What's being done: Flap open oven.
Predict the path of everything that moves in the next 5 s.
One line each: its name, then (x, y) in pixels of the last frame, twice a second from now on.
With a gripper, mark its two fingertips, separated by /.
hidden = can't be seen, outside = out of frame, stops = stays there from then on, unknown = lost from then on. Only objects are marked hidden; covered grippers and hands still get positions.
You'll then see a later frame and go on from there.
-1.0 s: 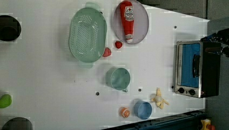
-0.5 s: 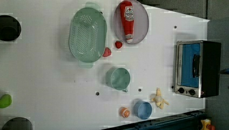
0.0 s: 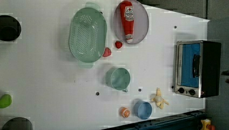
blue oven door with black handle: (190, 65) (190, 65) (190, 65) (190, 65) (190, 65) (190, 65) (189, 65) (186, 65) (180, 65) (175, 65) (171, 65)
robot gripper: (221, 73)/(225, 81) (215, 72)/(218, 77) (209, 70)/(211, 73) (203, 69)/(204, 70) (199, 68)/(200, 69) (197, 67)/(198, 69) (194, 67)/(195, 68) (186, 66)/(187, 67) (176, 65)/(177, 67) (169, 65)/(170, 66) (164, 64)/(165, 65)

